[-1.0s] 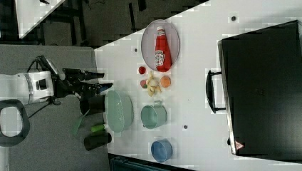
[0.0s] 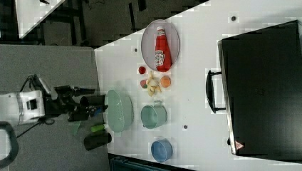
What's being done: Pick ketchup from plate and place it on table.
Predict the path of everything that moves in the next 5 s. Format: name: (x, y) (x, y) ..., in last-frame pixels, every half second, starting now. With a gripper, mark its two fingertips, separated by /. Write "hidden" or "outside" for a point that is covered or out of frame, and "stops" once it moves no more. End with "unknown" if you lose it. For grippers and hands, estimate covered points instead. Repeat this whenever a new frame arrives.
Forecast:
red ketchup bottle: (163, 51) (163, 51) (163, 51) (163, 51) (163, 51) (162, 51) (161, 51) (159, 52) (155, 55) (146, 68) (138, 80)
black robot gripper: (106, 108)/(95, 91) (125, 96)/(117, 86) (144, 84)/(140, 82) (154, 72)/(150, 71) (163, 65)/(159, 64) (170, 60)/(166, 59) (172, 60)/(168, 59) (171, 60)/(167, 59) (167, 64)/(162, 63) (158, 80)/(153, 79) (150, 96)/(145, 94)

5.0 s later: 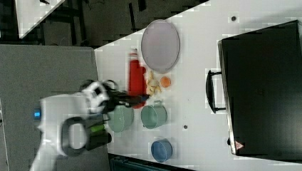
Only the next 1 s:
red ketchup bottle: (137, 81) (156, 86) (175, 91)
black robot gripper: (149, 97)/(144, 95) (163, 100)/(158, 98) (177, 103)/(173, 101)

